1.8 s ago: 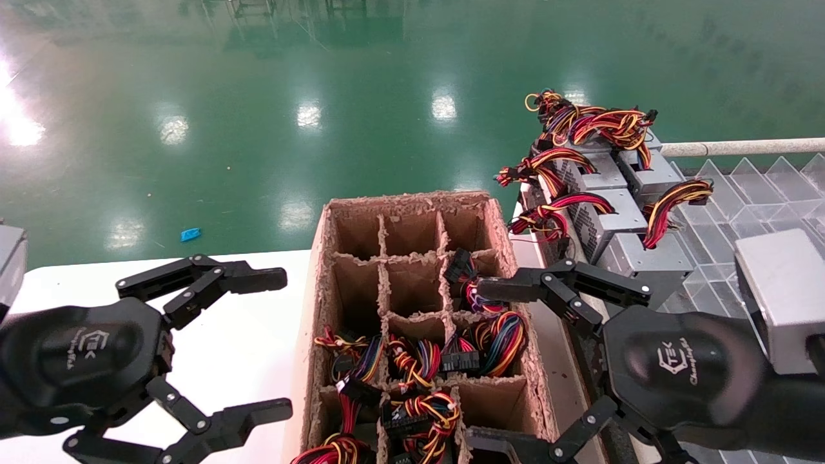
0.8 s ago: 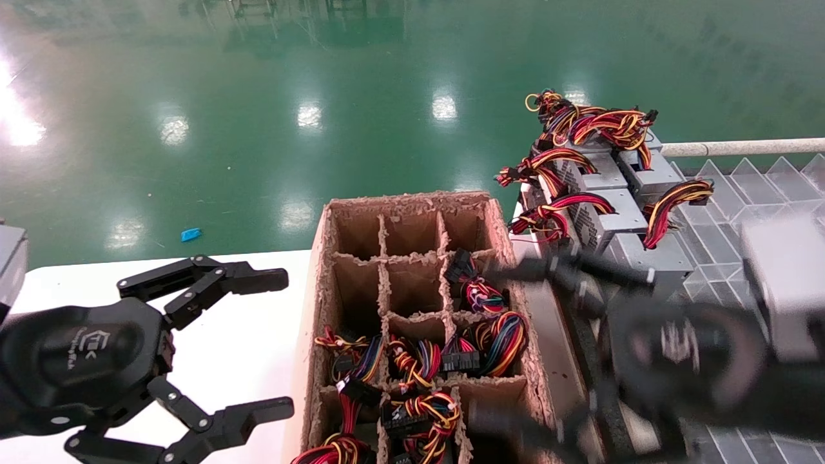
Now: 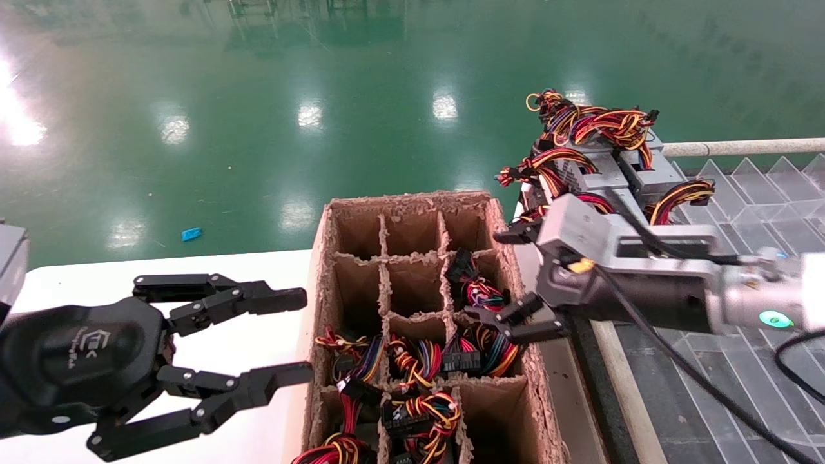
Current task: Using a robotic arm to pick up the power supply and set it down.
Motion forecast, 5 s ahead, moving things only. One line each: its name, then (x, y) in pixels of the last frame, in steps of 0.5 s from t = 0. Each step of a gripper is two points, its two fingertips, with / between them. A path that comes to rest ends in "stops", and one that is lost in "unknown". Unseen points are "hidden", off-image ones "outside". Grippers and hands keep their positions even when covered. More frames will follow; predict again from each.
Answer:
gray power supply with colored cables: (474, 299) (474, 299) (474, 299) (474, 295) (474, 291) (473, 276) (470, 245) (473, 195) (607, 178) (722, 182) (761, 226)
robot's left gripper: (305, 380)/(300, 297) (313, 350)/(311, 320) (313, 338)/(313, 331) stops
robot's right gripper: (485, 324)/(503, 266) (485, 315)/(500, 267) (493, 315)/(501, 286) (499, 306)/(501, 294) (492, 279)/(493, 270) (491, 233)/(491, 225) (488, 176)/(488, 167) (555, 103)/(556, 92) (710, 59)/(714, 46) outside outside

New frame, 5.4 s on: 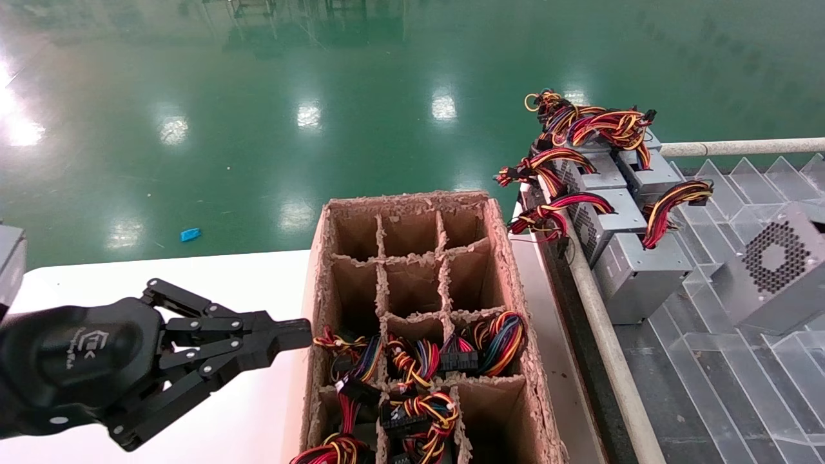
gray power supply with colored cables: (777, 268) (744, 227) (730, 213) (723, 209) (719, 208) (711, 204) (709, 202) (717, 207) (727, 230) (723, 243) (706, 223)
robot's right gripper: outside outside outside outside (814, 120)/(819, 113) (759, 144)/(763, 137) (774, 129)/(779, 123) (805, 126)/(810, 119) (813, 157)/(817, 151) (798, 158)/(802, 151) (783, 140)/(787, 134)

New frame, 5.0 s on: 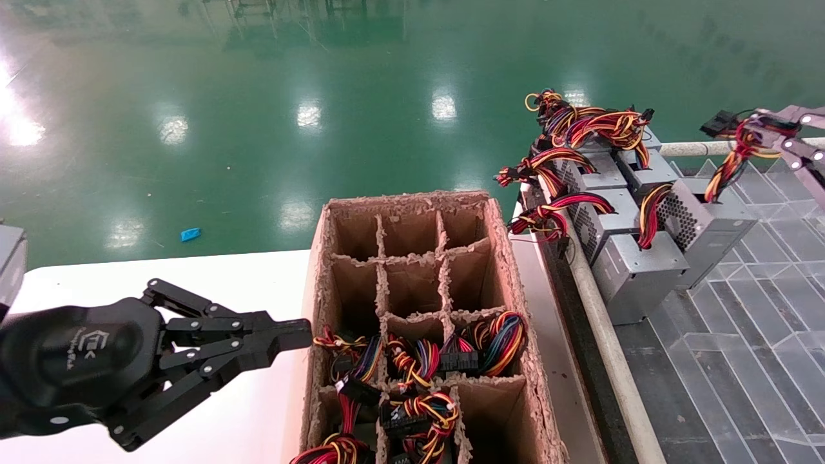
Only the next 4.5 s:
gray power supply with colored cables: (706, 223) (723, 223) (704, 233) (696, 240) (692, 242) (687, 242) stops
robot's left gripper: (313, 338)/(313, 331) (313, 338)/(313, 331) (313, 338)/(313, 331) (313, 338)/(313, 331) (313, 338)/(313, 331) (313, 338)/(313, 331) (313, 338)/(313, 331) (313, 338)/(313, 331) (313, 344)/(312, 326) (311, 362)/(307, 310)
robot's right gripper: (783, 140)/(787, 134) (810, 145)/(815, 140) (758, 154)/(762, 149) (733, 164)/(737, 159) (745, 159)/(751, 152) (751, 138)/(775, 114) (708, 129)/(760, 80) (631, 187)/(678, 127) (570, 253)/(601, 184) (532, 320)/(552, 237)

